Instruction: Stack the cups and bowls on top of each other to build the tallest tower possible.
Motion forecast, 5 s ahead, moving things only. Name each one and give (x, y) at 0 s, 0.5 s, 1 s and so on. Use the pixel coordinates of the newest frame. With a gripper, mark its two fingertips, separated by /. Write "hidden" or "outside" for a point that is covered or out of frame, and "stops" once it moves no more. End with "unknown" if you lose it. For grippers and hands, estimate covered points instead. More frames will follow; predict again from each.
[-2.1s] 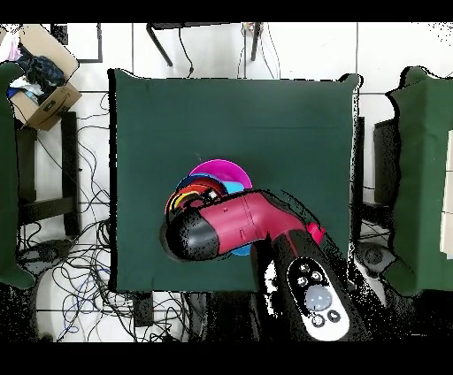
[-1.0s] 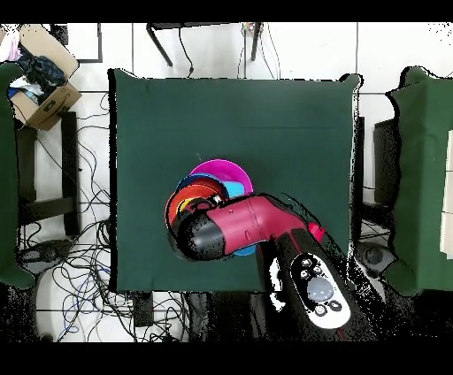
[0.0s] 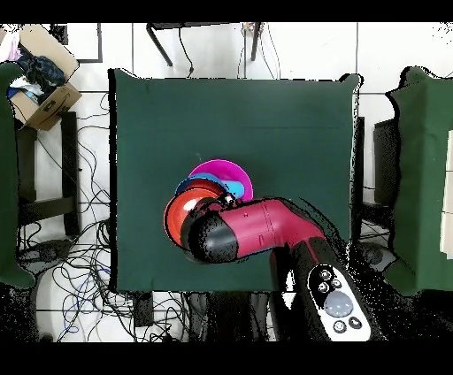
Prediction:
gripper: (208, 203)/(222, 195) (208, 202)/(222, 195) (224, 201)/(240, 195) (257, 183)/(273, 179) (271, 178)/(285, 174) (260, 182)/(272, 176) (261, 187)/(274, 181) (271, 192)/(284, 186) (261, 196)/(273, 190) (249, 209)/(261, 202) (245, 218)/(257, 211)

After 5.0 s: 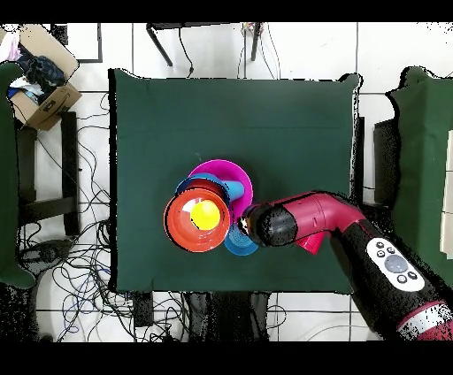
gripper: (245, 218)/(257, 211) (243, 225)/(254, 218) (248, 233)/(259, 226) (251, 235)/(262, 229) (246, 241)/(257, 234) (251, 240)/(262, 233) (253, 243)/(264, 237) (255, 240)/(266, 233) (265, 237)/(276, 231) stops

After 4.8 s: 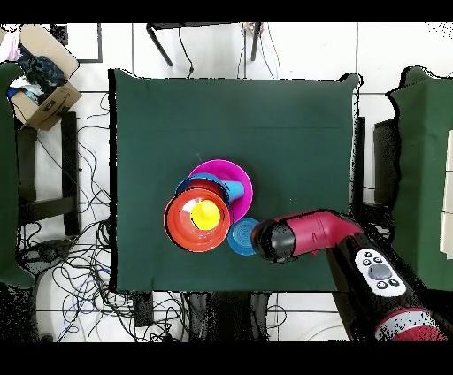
translucent blue cup: (246, 236) (246, 236) (246, 236) (246, 236) (245, 237) (243, 238) (241, 242) (239, 244) (239, 243) (242, 236) (255, 231)
gripper: (267, 238)/(278, 233) (266, 237)/(278, 232) (261, 231)/(274, 227) (257, 229)/(269, 225) (250, 228)/(262, 224) (242, 228)/(254, 224) (240, 231)/(251, 227) (249, 231)/(250, 231) (250, 230)/(250, 230) (256, 225)/(256, 225) (271, 220)/(271, 220)

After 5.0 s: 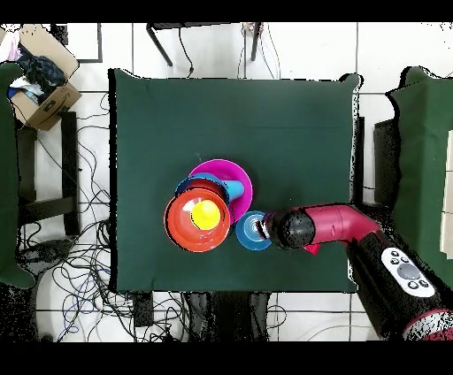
translucent blue cup: (255, 231) (259, 224) (263, 214) (261, 204) (252, 195) (233, 193) (218, 195) (210, 196) (203, 193) (200, 195) (199, 196)
gripper: (270, 221)/(270, 221) (275, 213)/(275, 213) (280, 204)/(280, 204) (287, 194)/(287, 194) (273, 180)/(273, 180) (252, 178)/(252, 178) (238, 179)/(238, 179) (230, 180)/(230, 180) (222, 176)/(222, 176) (217, 177)/(217, 177) (217, 179)/(217, 179)

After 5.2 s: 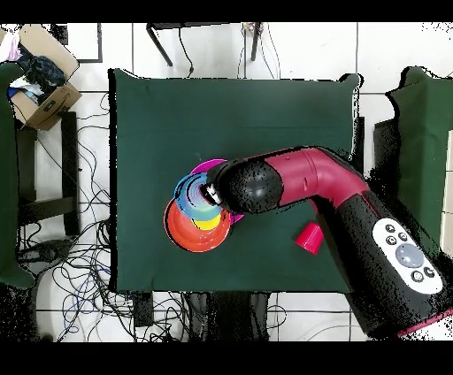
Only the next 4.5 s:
translucent blue cup: (200, 197) (202, 203) (204, 209) (206, 212) (209, 215) (207, 219) (206, 223) stops
gripper: (218, 180)/(218, 180) (219, 186)/(219, 186) (221, 192)/(221, 192) (225, 196)/(225, 196) (227, 200)/(227, 200) (223, 203)/(223, 203) (221, 205)/(221, 205) (214, 210)/(226, 200) (215, 208)/(227, 198) (216, 207)/(228, 197)

